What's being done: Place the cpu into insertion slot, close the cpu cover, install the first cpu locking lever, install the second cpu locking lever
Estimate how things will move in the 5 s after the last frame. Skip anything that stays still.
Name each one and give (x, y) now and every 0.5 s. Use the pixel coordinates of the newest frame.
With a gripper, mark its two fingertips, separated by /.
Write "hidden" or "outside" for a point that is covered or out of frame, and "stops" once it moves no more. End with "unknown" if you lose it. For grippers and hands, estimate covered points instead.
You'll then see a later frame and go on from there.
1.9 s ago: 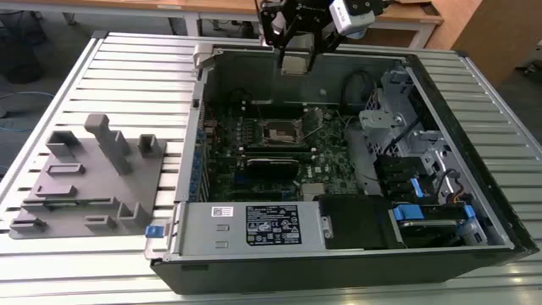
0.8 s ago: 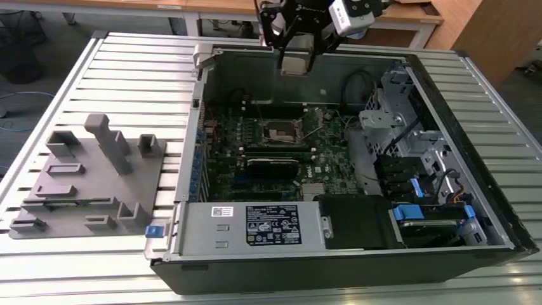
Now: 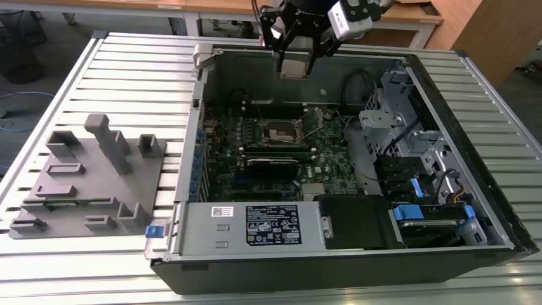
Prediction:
silver CPU chip: (294, 69) (294, 69) (294, 70) (293, 74) (293, 74) (293, 75) (293, 76) (293, 77) stops
gripper: (305, 81)/(280, 79) (305, 81)/(280, 79) (304, 82)/(280, 80) (304, 85)/(281, 84) (304, 86)/(281, 85) (304, 87)/(281, 85) (304, 88)/(280, 87) (304, 88)/(280, 87) (304, 89)/(280, 87) (303, 91)/(280, 90) (303, 93)/(280, 91)

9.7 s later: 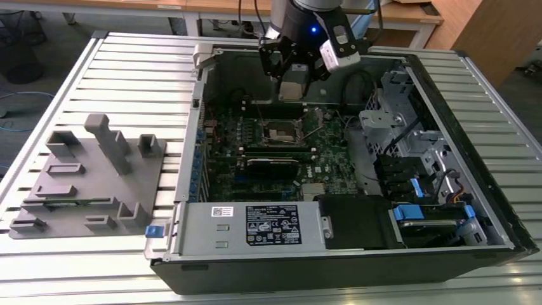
silver CPU chip: (290, 91) (290, 93) (290, 95) (290, 97) (290, 98) stops

